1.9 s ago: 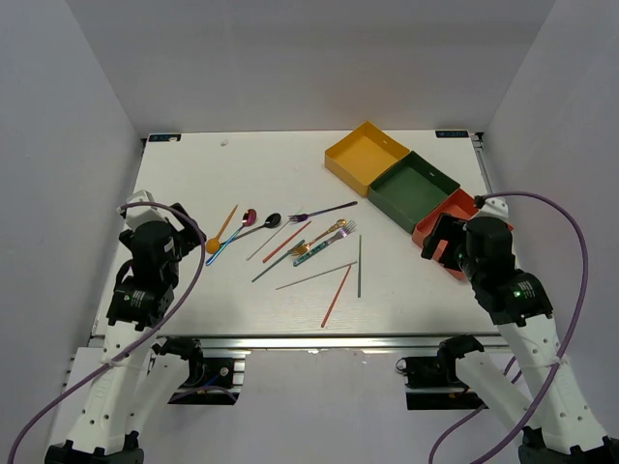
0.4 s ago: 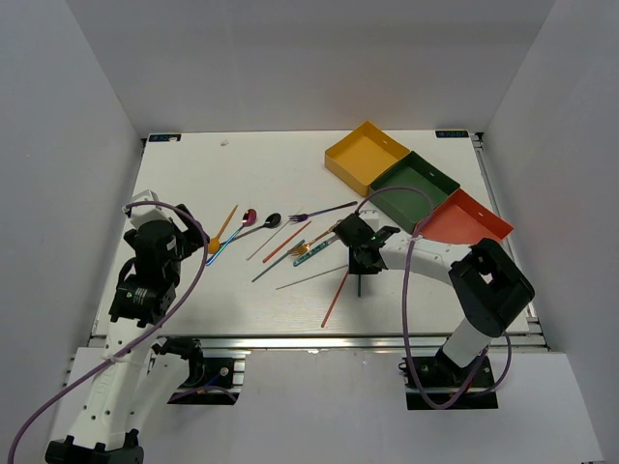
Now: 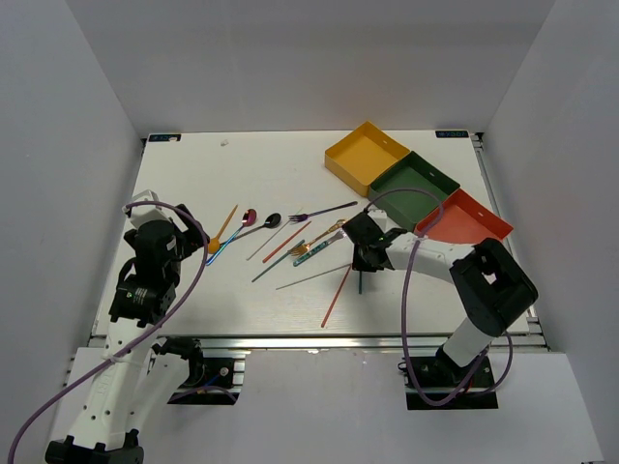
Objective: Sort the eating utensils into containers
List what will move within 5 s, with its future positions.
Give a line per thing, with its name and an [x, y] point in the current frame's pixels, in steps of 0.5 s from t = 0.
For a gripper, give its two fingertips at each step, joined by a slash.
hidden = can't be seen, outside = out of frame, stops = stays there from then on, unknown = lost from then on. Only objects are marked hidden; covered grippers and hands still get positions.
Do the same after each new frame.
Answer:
dark green chopstick: [361, 263] [388, 240] [443, 220] [463, 220] [465, 235] stops
orange chopstick: [336, 296] [336, 296] [336, 296] [336, 296] [336, 296] [336, 296] [336, 296] [336, 296] [368, 270] [413, 235] [458, 222]
robot's right gripper: [362, 266]/[362, 266] [385, 252]/[385, 252] [452, 221]/[452, 221] [467, 225]/[467, 225] [461, 222]/[473, 225] [381, 217]/[411, 222] [323, 273]/[353, 278] [325, 296]/[347, 301] [344, 299]/[344, 299] [405, 241]/[405, 241] [471, 209]/[471, 209]

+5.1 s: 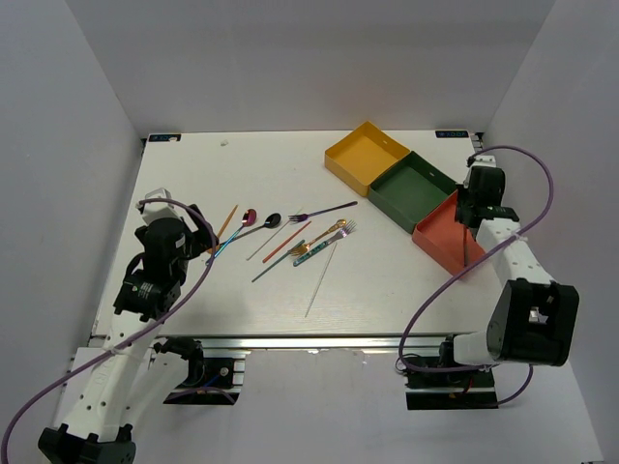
orange chopstick: [466, 220] [459, 239] [459, 239] [459, 239] [459, 239] [459, 239] [459, 239] [459, 239] [461, 239] [462, 240] hidden
white chopstick: [321, 279] [321, 279] [321, 279] [323, 280] [326, 281] [356, 272] [421, 246] [464, 226] [459, 229] [454, 232] hidden
robot's left gripper: [176, 238]/[208, 225] [177, 238]/[209, 225] [177, 238]/[210, 225] [177, 238]/[210, 225] [176, 237]/[209, 225] [176, 237]/[209, 225] [176, 237]/[209, 224] [182, 237]/[214, 226] [182, 237]/[215, 226] [206, 235]/[237, 227] [245, 220]/[268, 219]
robot's right gripper: [468, 213]/[468, 213] [451, 223]/[482, 226] [360, 210]/[391, 212] [328, 249]/[349, 252] [331, 256]/[336, 257] [346, 267]/[346, 267] [429, 200]/[429, 200] [465, 191]/[465, 191] [452, 195]/[478, 197] [429, 164]/[457, 170] [380, 221]/[401, 224]

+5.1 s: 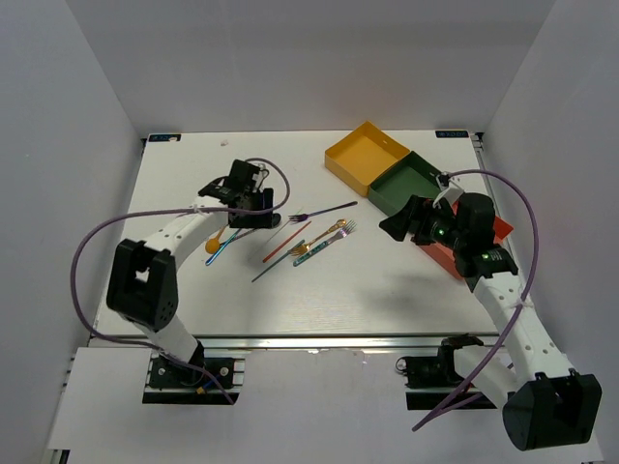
white chopstick: [275, 234] [275, 234] [275, 234] [274, 234] [273, 233] [273, 233] [277, 224] [292, 215] [324, 216] [350, 212] [407, 204]
robot's left gripper: [250, 226]/[271, 226] [268, 230]/[278, 233] [268, 236]/[276, 239] [269, 234]/[275, 237] [271, 235]/[272, 235] [272, 236]/[272, 236] [271, 232]/[272, 232] [287, 224]/[288, 225] [324, 222]/[324, 222] [335, 223]/[336, 223] [279, 215]/[309, 217]
robot's right gripper: [381, 223]/[403, 224] [378, 236]/[399, 236] [375, 237]/[396, 236] [375, 237]/[395, 236] [376, 239]/[396, 237] [377, 238]/[397, 237] [377, 238]/[397, 237] [359, 232]/[375, 232] [325, 204]/[342, 208] [327, 200]/[327, 200] [423, 167]/[423, 167]

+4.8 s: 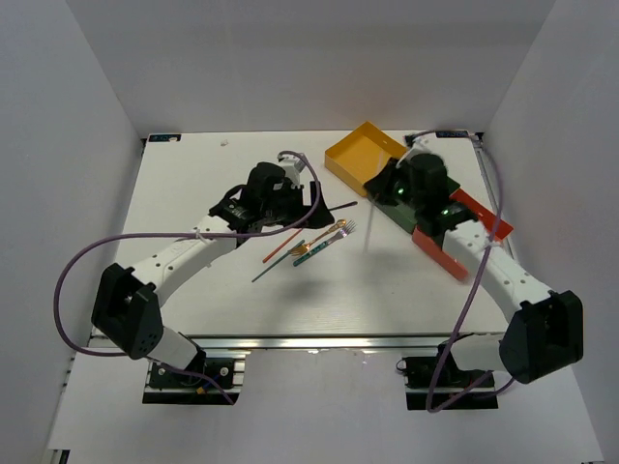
white chopstick: [373, 203] [464, 205] [467, 215] [458, 225] [454, 231] stops
orange chopstick: [287, 242] [287, 242] [287, 242] [287, 242] [287, 242] [287, 242] [287, 242] [287, 242] [288, 237] [293, 219] [298, 201]
purple fork: [323, 211] [323, 211] [323, 211] [323, 211] [323, 211] [323, 211] [323, 211] [323, 211] [321, 209] [312, 203] [303, 197]
robot's left gripper: [306, 217]/[333, 219] [246, 230]/[278, 233] [235, 240]/[267, 243] [234, 243]/[266, 246] [234, 242]/[266, 245] [251, 244]/[282, 250] [274, 229]/[289, 235] [268, 241]/[283, 246] [275, 246]/[281, 249] [277, 247]/[278, 248] [284, 222]/[285, 222]
robot's right gripper: [364, 186]/[364, 186] [469, 190]/[469, 190] [476, 199]/[476, 199] [457, 196]/[487, 202] [435, 180]/[467, 187] [367, 213]/[398, 216] [374, 229]/[404, 227] [373, 238]/[402, 234] [372, 238]/[401, 234] [374, 237]/[403, 232] [361, 241]/[386, 239]

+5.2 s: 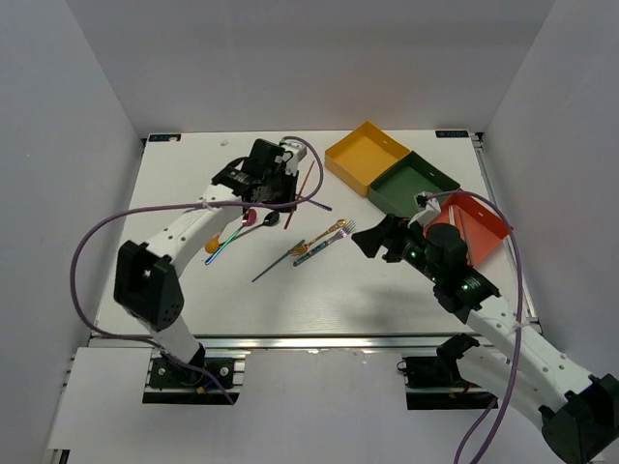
orange chopstick: [300, 194] [338, 202] [373, 199] [459, 195] [461, 211] [449, 222] [443, 227] stops
dark green chopstick: [278, 261] [278, 261] [278, 261] [278, 261] [278, 261] [278, 261] [278, 261] [278, 261] [275, 259] [269, 252] [260, 252]
robot's left gripper: [295, 208]/[296, 208] [337, 214]/[337, 215] [312, 211]/[338, 215] [226, 230]/[260, 232] [217, 238]/[250, 240] [229, 240]/[262, 243] [266, 251]/[280, 256] [270, 259]/[285, 266] [273, 257]/[281, 261] [267, 252]/[268, 252] [261, 254]/[261, 254]
robot's right gripper: [353, 234]/[375, 235] [335, 194]/[353, 200] [353, 191]/[353, 191] [463, 193]/[463, 193] [466, 213]/[471, 214] [445, 192]/[477, 199] [402, 203]/[428, 205] [400, 206]/[424, 203] [401, 206]/[425, 202] [402, 207]/[426, 202] [391, 211]/[409, 206]

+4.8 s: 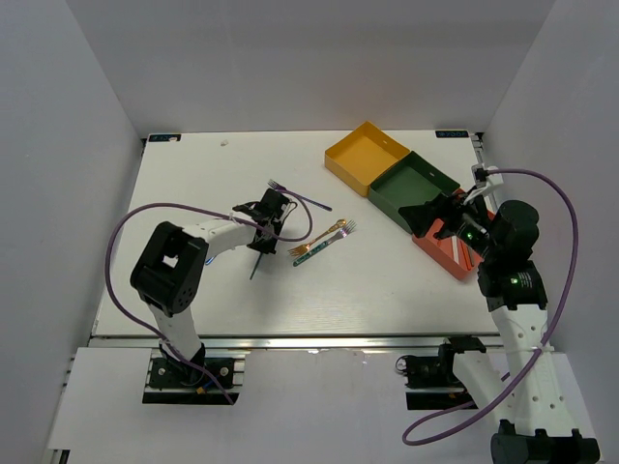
dark green chopstick: [264, 248] [256, 255] [256, 255] [256, 255] [256, 255] [256, 255] [255, 257] [257, 260] [264, 273] [311, 228] [342, 215]
robot's left gripper: [263, 250]/[263, 250] [265, 241]/[265, 241] [248, 232]/[279, 234] [231, 243]/[243, 220] [256, 261]/[262, 241] [265, 266]/[269, 249] [266, 263]/[268, 255] [269, 264]/[269, 263] [263, 278]/[264, 278] [312, 243]/[312, 243] [328, 240]/[332, 240]
robot's right gripper: [401, 207]/[425, 202] [372, 213]/[384, 214] [362, 207]/[381, 211] [384, 209]/[409, 217] [382, 213]/[407, 220] [384, 216]/[410, 221] [384, 215]/[410, 219] [383, 216]/[408, 219] [362, 221]/[381, 221] [314, 225]/[330, 225] [320, 211]/[320, 211]

